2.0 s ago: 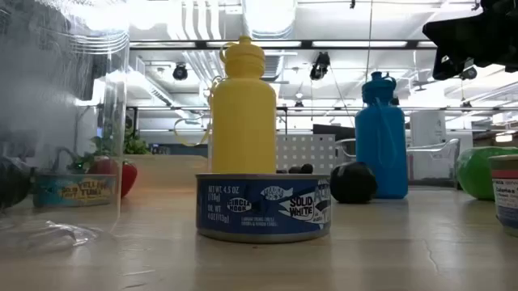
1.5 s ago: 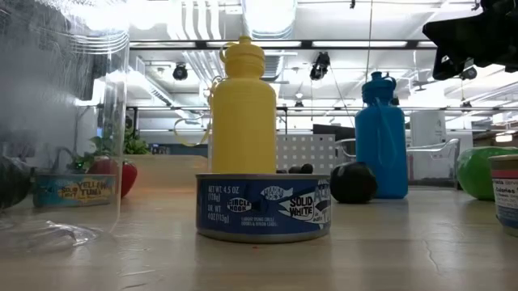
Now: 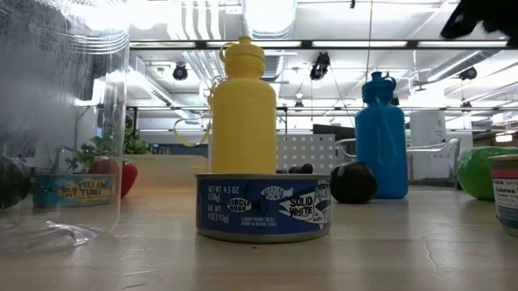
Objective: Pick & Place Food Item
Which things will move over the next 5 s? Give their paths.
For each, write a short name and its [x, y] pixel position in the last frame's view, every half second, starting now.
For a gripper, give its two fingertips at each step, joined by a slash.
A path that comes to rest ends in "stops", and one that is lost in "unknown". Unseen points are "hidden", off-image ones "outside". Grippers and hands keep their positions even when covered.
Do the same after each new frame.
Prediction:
robot's right gripper: outside outside outside outside outside outside outside outside/[371, 9] [363, 43]/[362, 54] [369, 64]/[369, 72] [369, 80]/[368, 86]

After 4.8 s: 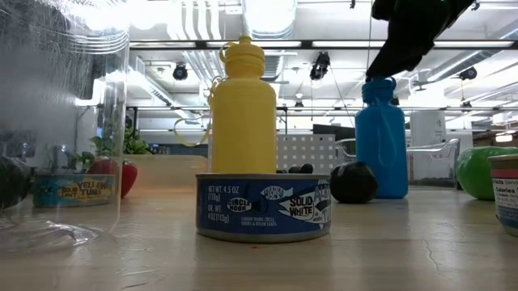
blue water bottle: [381, 141] [381, 141] [382, 141] [384, 138] [379, 117] [369, 69] [381, 78] [398, 107] [402, 127] [402, 141] [404, 149]
robot's right gripper: [368, 78]/[368, 84] [370, 81]/[369, 86] [370, 82]/[370, 83] [370, 82]/[370, 84] [369, 57]/[369, 59] [368, 14]/[369, 16] [378, 31]/[381, 32] [396, 72]/[401, 73] [398, 93]/[402, 93] [396, 106]/[401, 106] [395, 113]/[400, 113]

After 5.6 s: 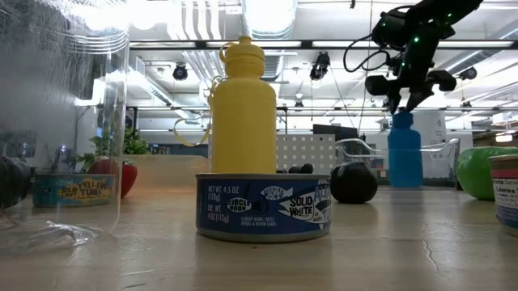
robot's left gripper: [123, 63]/[122, 61] [123, 63]/[122, 61] [123, 62]/[122, 61] [122, 40]/[121, 39] [137, 30]/[136, 28] [157, 11]/[156, 10] [162, 14]/[162, 13] stops
robot's right gripper: [391, 114]/[404, 113] [385, 92]/[401, 93] [375, 56]/[383, 60] [363, 38]/[364, 40] [358, 24]/[358, 24] [354, 21]/[354, 21] [368, 22]/[368, 22] [441, 26]/[441, 26] outside outside outside

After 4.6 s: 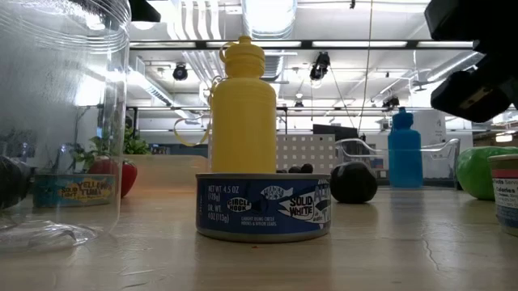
tin can with red, white and blue label: [510, 195] [510, 195] [510, 195] [510, 195] [509, 192] [509, 190] [508, 185] [507, 171] [506, 157] [507, 159] [512, 162]

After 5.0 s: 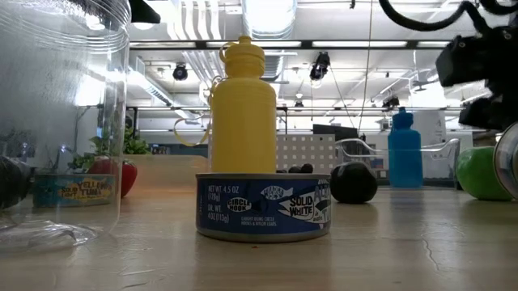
robot's left gripper: [161, 19]/[160, 18] [161, 19]/[160, 18] [161, 19]/[160, 18] [161, 19]/[160, 18] [151, 5]/[149, 3] outside outside stops

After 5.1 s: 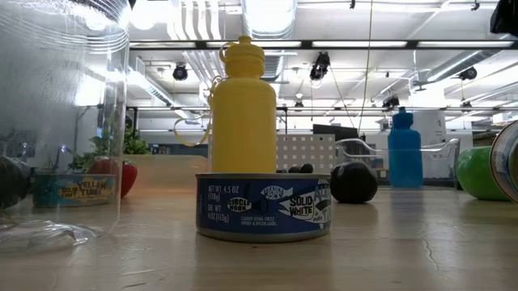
tin can with red, white and blue label: [511, 162] [511, 162] [511, 162] [510, 162] [505, 161] [479, 103] hidden hidden hidden [344, 6] [308, 29]
robot's right gripper: outside outside outside outside outside [485, 92]/[475, 99] outside outside outside outside [301, 33]/[306, 38]

